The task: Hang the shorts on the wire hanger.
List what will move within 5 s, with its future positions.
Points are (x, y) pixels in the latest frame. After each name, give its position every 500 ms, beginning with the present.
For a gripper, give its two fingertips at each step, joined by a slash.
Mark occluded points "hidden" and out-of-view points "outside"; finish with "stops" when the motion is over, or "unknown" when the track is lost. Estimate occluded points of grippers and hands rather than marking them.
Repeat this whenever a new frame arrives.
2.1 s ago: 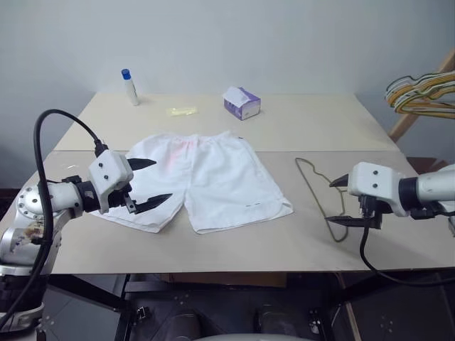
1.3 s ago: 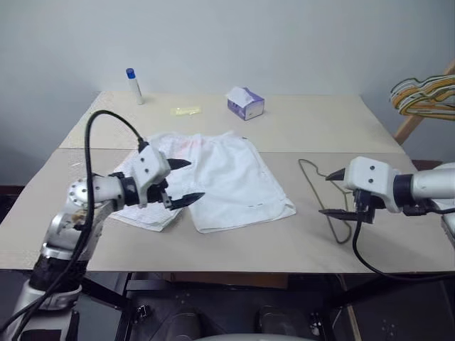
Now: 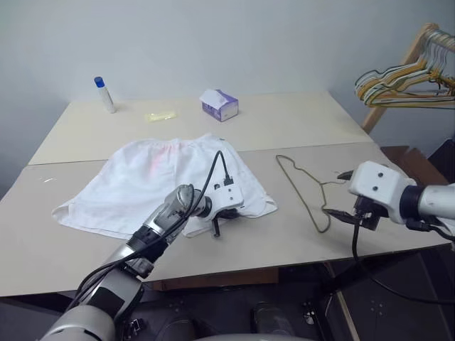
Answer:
white shorts: (168, 186) (148, 188) (146, 189) (146, 190) (144, 190) (143, 191) (139, 193) (134, 195) (153, 189) (181, 178) (199, 174)
green wire hanger: (311, 190) (313, 190) (323, 194) (322, 194) (320, 194) (321, 194) (323, 195) (324, 195) (322, 194) (314, 190) (303, 187)
left gripper: (237, 211)/(240, 215) (179, 222)/(181, 224) (152, 216)/(149, 235) (174, 219)/(174, 250) (187, 228)/(196, 250) (180, 235)/(186, 249) (163, 241)/(168, 250) (147, 246)/(151, 252) (156, 234)/(159, 239) (178, 210)/(180, 213) (179, 203)/(181, 206)
right gripper: (336, 177)/(323, 210) (326, 175)/(314, 207) (317, 175)/(304, 206) (317, 176)/(304, 207) (319, 177)/(304, 207) (303, 175)/(291, 201) (261, 174)/(255, 192) (218, 174)/(218, 182) (228, 173)/(229, 177) (260, 165)/(259, 169) (277, 182)/(275, 186)

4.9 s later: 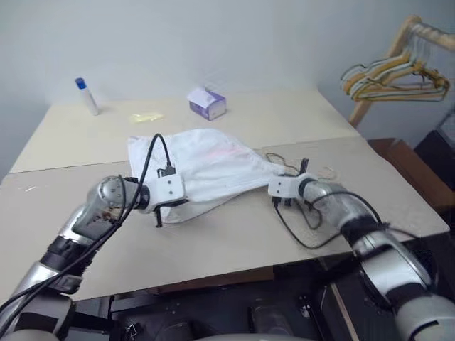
white shorts: (199, 172) (200, 183) (202, 203) (204, 207) (197, 209) (191, 211) stops
green wire hanger: (302, 187) (309, 189) (317, 193) (321, 195) (313, 191) (306, 189) (306, 188) (254, 121) (243, 124) (232, 128) (232, 125)
left gripper: (188, 200)/(189, 202) (146, 217)/(146, 221) (136, 247)/(133, 261) (149, 200)/(153, 230) (181, 186)/(186, 223) (194, 185)/(201, 222) (195, 174)/(209, 203) (234, 133)/(238, 134) (227, 128)/(231, 129) (221, 123)/(223, 125) (223, 119)/(225, 121)
right gripper: (279, 174)/(278, 178) (267, 213)/(265, 217) (266, 232)/(267, 240) (284, 192)/(276, 214) (301, 184)/(291, 200) (301, 195)/(296, 201) (303, 198)/(300, 201) (258, 153)/(256, 156) (250, 157)/(248, 159) (242, 161)/(240, 163) (251, 153)/(237, 170)

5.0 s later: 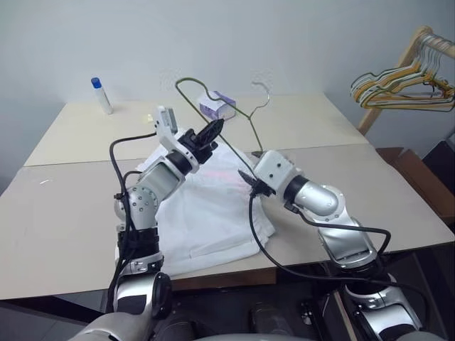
white shorts: (193, 210) (193, 210) (197, 209) (198, 209) (198, 208) (198, 208) (197, 209) (197, 209) (199, 208) (202, 207) (203, 207)
green wire hanger: (232, 125) (210, 96) (200, 76) (206, 82) (212, 88) (241, 121) (286, 177) (312, 214) (308, 207) (291, 195) (282, 187)
left gripper: (223, 119)/(225, 121) (191, 93)/(193, 96) (169, 75)/(171, 78) (178, 84)/(179, 89) (187, 93)/(187, 100) (196, 121)/(196, 137) (198, 159)/(201, 184) (202, 184)/(205, 214) (201, 186)/(205, 216) (201, 188)/(207, 217) (203, 188)/(209, 218)
right gripper: (251, 153)/(237, 170) (274, 150)/(260, 172) (245, 178)/(242, 198) (239, 179)/(237, 191) (232, 180)/(231, 185) (256, 199)/(255, 202) (298, 232)/(297, 235) (323, 253)/(322, 256) (318, 245)/(317, 248) (304, 234)/(304, 237) (297, 224)/(296, 227)

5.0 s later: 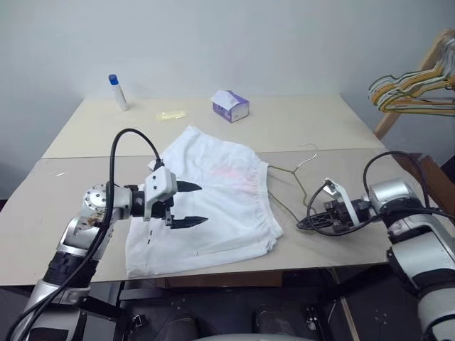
white shorts: (203, 207) (210, 199) (201, 201) (196, 207) (194, 207) (193, 207) (187, 207) (182, 202) (180, 200) (182, 198) (195, 196)
green wire hanger: (282, 187) (279, 163) (252, 146) (227, 167) (225, 168) (224, 167) (216, 161) (213, 132) (212, 116) (209, 115) (203, 120)
left gripper: (203, 188)/(209, 218) (204, 188)/(210, 218) (189, 106)/(203, 140) (196, 128)/(197, 159) (197, 148)/(196, 169) (195, 157)/(197, 167) (187, 154)/(189, 162) (180, 130)/(183, 138) (176, 117)/(180, 126) (173, 118)/(178, 126) (167, 125)/(171, 133)
right gripper: (297, 224)/(296, 227) (293, 204)/(292, 206) (283, 186)/(282, 189) (269, 198)/(268, 200) (267, 199)/(266, 202) (267, 196)/(267, 198) (278, 164)/(270, 185) (279, 177)/(266, 196) (260, 184)/(245, 196) (253, 185)/(247, 190) (264, 171)/(263, 174)

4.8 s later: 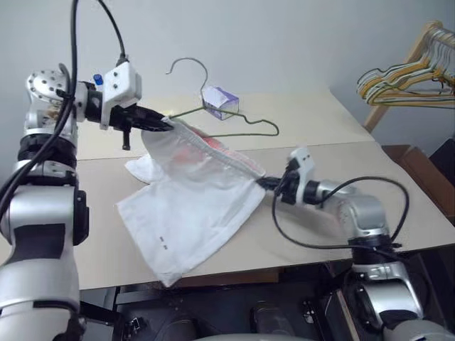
white shorts: (186, 197) (210, 195) (214, 196) (218, 193) (220, 192) (221, 193) (222, 194) (222, 195) (223, 190) (249, 179) (316, 170)
green wire hanger: (206, 116) (198, 126) (199, 139) (201, 145) (204, 145) (205, 143) (206, 143) (206, 143) (217, 137) (277, 114) (379, 121)
left gripper: (169, 120)/(174, 129) (163, 134)/(167, 141) (162, 141)/(166, 148) (165, 144)/(169, 152) (169, 144)/(173, 152) (170, 144)/(175, 151) (172, 143)/(176, 151) (170, 141)/(176, 150) (157, 87)/(171, 122) (171, 109)/(186, 136) (193, 105)/(206, 135)
right gripper: (257, 179)/(255, 182) (276, 158)/(274, 161) (279, 155)/(277, 158) (269, 144)/(267, 146) (256, 138)/(254, 141) (251, 138)/(246, 152) (254, 141)/(247, 157) (252, 148)/(246, 158) (260, 153)/(257, 158) (307, 148)/(305, 152) (387, 147)/(385, 151)

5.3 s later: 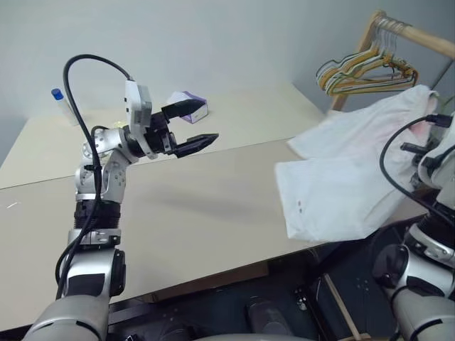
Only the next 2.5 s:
white shorts: (357, 165) (390, 170) (391, 176) (393, 177) (392, 178) (399, 180)
left gripper: (206, 102)/(219, 134) (202, 107)/(218, 139) (200, 112)/(215, 145) (201, 113)/(215, 146) (200, 112)/(214, 145) (178, 121)/(193, 151)
right gripper: (435, 146)/(432, 151) outside outside outside outside (346, 92)/(302, 114)

